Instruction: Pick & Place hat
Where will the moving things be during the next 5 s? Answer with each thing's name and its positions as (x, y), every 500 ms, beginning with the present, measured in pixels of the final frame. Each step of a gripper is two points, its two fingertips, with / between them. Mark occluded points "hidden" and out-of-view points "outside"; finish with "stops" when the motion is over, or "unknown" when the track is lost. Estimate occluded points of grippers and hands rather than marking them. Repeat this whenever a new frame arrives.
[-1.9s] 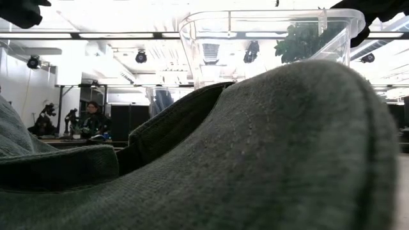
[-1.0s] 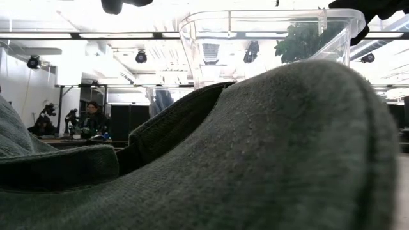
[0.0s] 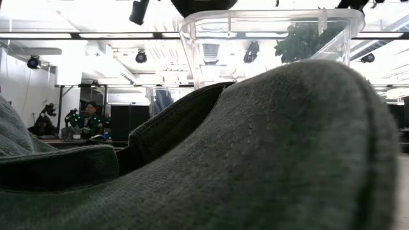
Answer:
dark grey baseball cap: (204, 0) (236, 0) (246, 0) (243, 0) (241, 0) (240, 0) (242, 0) (245, 0) (255, 0) (267, 0) hidden
robot's left gripper: outside outside outside outside outside outside outside outside outside outside (129, 21)/(133, 18)

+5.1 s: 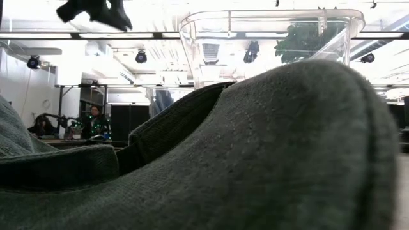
dark grey baseball cap: hidden (229, 36) (238, 47) (252, 65) (253, 78) (255, 80) (262, 86) (267, 105) stops
robot's left gripper: (127, 28)/(132, 26) (120, 43)/(125, 41) (117, 41)/(121, 39) (117, 40)/(121, 39) (117, 40)/(121, 39) (117, 40)/(121, 39) (117, 40)/(121, 38) stops
robot's right gripper: outside (261, 21)/(261, 21) (266, 43)/(266, 44) (270, 53)/(270, 53) (267, 54)/(275, 60) (271, 41)/(281, 50) (283, 36)/(293, 45) (288, 19)/(297, 28) (259, 46)/(263, 51) (257, 57)/(258, 58) (257, 68)/(257, 68)

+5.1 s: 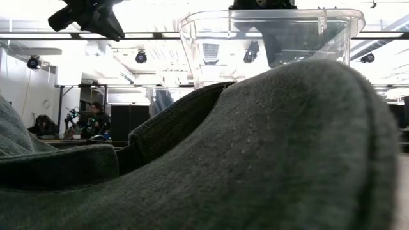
dark grey baseball cap: (268, 109) (271, 118) (274, 126) (277, 130) hidden hidden hidden hidden hidden hidden hidden
robot's left gripper: (119, 38)/(124, 36) (119, 38)/(124, 37) (119, 38)/(124, 37) (119, 38)/(124, 37) (119, 40)/(123, 38) (133, 18)/(135, 12) outside outside outside outside outside
robot's right gripper: (267, 73)/(268, 73) (274, 79)/(275, 79) (284, 96)/(284, 96) (280, 98)/(280, 98) (289, 19)/(290, 20) (325, 20)/(325, 21) (326, 27)/(325, 29) (322, 14)/(322, 16) stops

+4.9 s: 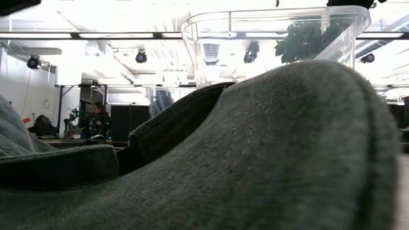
grey-green baseball cap: (198, 160) (198, 160) (160, 141) (147, 163) (61, 45) (111, 30) (162, 15) (213, 0) (212, 0) (214, 0) (218, 0)
robot's right gripper: (323, 12)/(323, 13) (323, 11)/(322, 13) (323, 11)/(322, 13) (323, 11)/(322, 13) (324, 12)/(323, 14) outside/(318, 1) outside outside outside outside outside

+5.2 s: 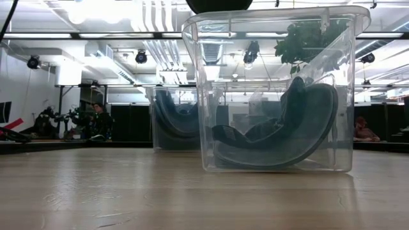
grey-green baseball cap: (219, 0) (223, 1) (238, 8) (247, 24) (254, 40) (261, 56) (270, 81) (273, 97) (273, 109) stops
robot's left gripper: outside outside outside (111, 7)/(122, 3) (104, 27)/(115, 25) (102, 28)/(113, 25) (101, 28)/(112, 25) (101, 27)/(112, 24) (102, 27)/(112, 24) (106, 25)/(117, 21) (111, 24)/(122, 19)
robot's right gripper: outside outside (257, 5)/(257, 6) (274, 20)/(274, 20) (290, 38)/(290, 38) (287, 51)/(288, 52) (287, 47)/(294, 52) (299, 38)/(307, 44) (299, 18)/(302, 21) (296, 53)/(297, 55) (288, 59)/(290, 60)

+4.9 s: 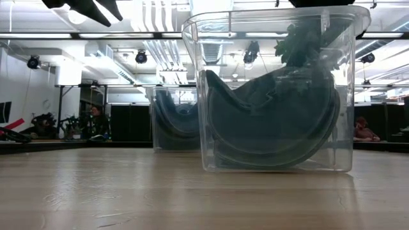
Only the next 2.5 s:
grey-green baseball cap: (273, 109) (277, 116) stops
robot's left gripper: (110, 25)/(121, 20) (115, 26)/(126, 21) (117, 28)/(128, 23) (114, 26)/(125, 21) (111, 37)/(121, 33) (139, 61)/(142, 47)
robot's right gripper: (290, 54)/(292, 55) (288, 83)/(290, 84) (281, 76)/(282, 77) (300, 31)/(300, 32) (325, 24)/(324, 26) (344, 36)/(343, 38)

